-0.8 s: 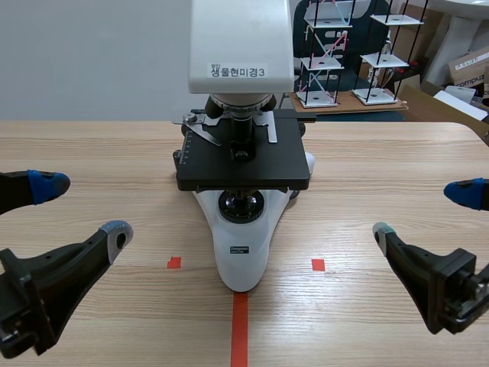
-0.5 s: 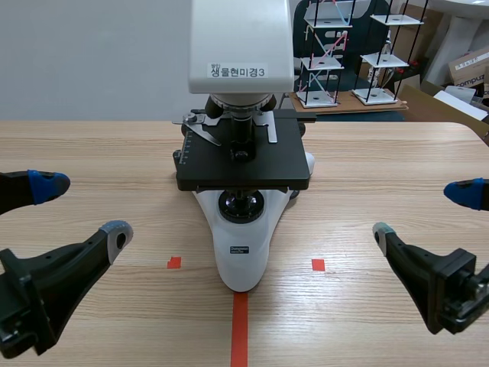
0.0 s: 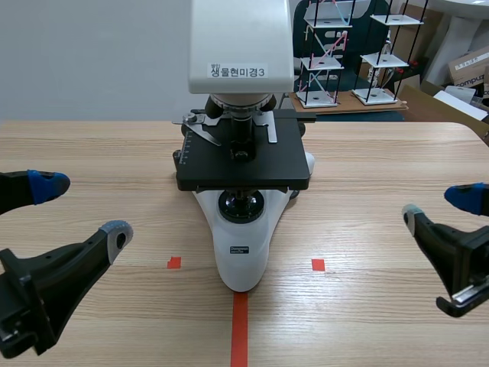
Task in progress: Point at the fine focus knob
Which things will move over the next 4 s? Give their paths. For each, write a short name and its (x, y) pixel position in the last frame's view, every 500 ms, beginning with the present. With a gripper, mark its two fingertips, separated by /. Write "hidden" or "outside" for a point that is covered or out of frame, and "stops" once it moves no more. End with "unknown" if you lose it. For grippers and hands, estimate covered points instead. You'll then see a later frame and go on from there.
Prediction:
robot's right gripper: (420, 213)/(456, 197) (481, 192)/(481, 192) (426, 134)/(426, 134) (360, 117)/(360, 116) stops

